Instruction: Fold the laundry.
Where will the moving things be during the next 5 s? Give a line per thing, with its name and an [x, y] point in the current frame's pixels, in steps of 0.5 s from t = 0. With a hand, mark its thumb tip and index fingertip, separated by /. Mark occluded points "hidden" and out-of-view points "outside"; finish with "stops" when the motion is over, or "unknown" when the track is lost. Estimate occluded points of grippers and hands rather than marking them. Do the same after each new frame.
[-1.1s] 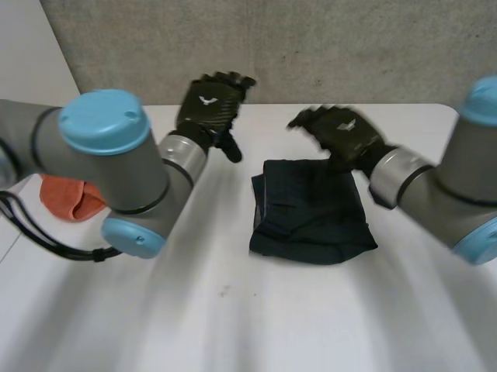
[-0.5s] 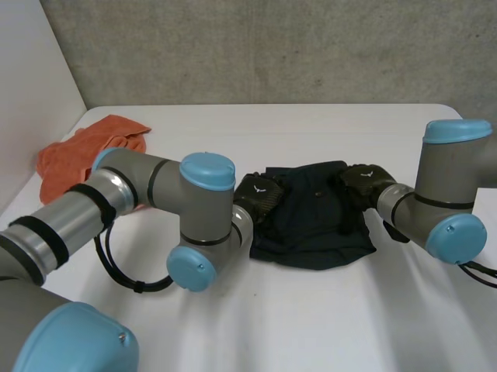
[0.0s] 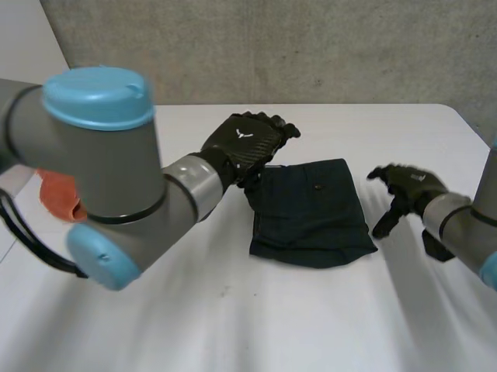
dark folded shorts: [309, 215] [308, 211] [309, 200] [324, 187] [324, 187] [323, 187] [313, 189] [291, 195] [289, 191] [291, 212] [291, 212]
left robot hand: [257, 206]/[298, 134] [256, 235]/[294, 157] [247, 236]/[283, 162] [233, 234]/[262, 161] [231, 239]/[258, 166] [233, 246]/[258, 172] [231, 247]/[256, 171] [226, 244]/[252, 166] [223, 240]/[250, 163] [220, 240]/[246, 162] [213, 237]/[235, 154]
right robot hand: [377, 235]/[369, 177] [352, 234]/[345, 188] [357, 199]/[349, 175] [410, 150]/[409, 128] [405, 179]/[398, 132] [374, 191]/[355, 151] [357, 186]/[339, 156] [329, 186]/[317, 161] [346, 173]/[342, 153] [401, 191]/[397, 143] [344, 245]/[339, 191]

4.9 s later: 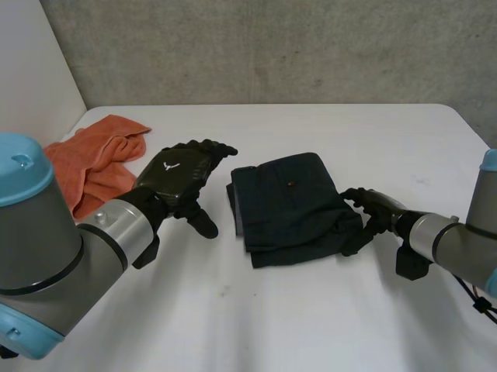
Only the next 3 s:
dark folded shorts: [291, 212] [292, 211] [292, 211] [294, 208] [331, 193] [418, 169] [454, 162]
left robot hand: [213, 235]/[236, 152] [212, 242]/[234, 160] [212, 246]/[234, 163] [212, 246]/[234, 165] [212, 247]/[233, 167] [211, 250]/[231, 170] [210, 242]/[228, 161]
right robot hand: [346, 252]/[341, 195] [335, 224]/[331, 184] [328, 214]/[324, 188] [329, 208]/[323, 182] [329, 195]/[325, 172] outside outside

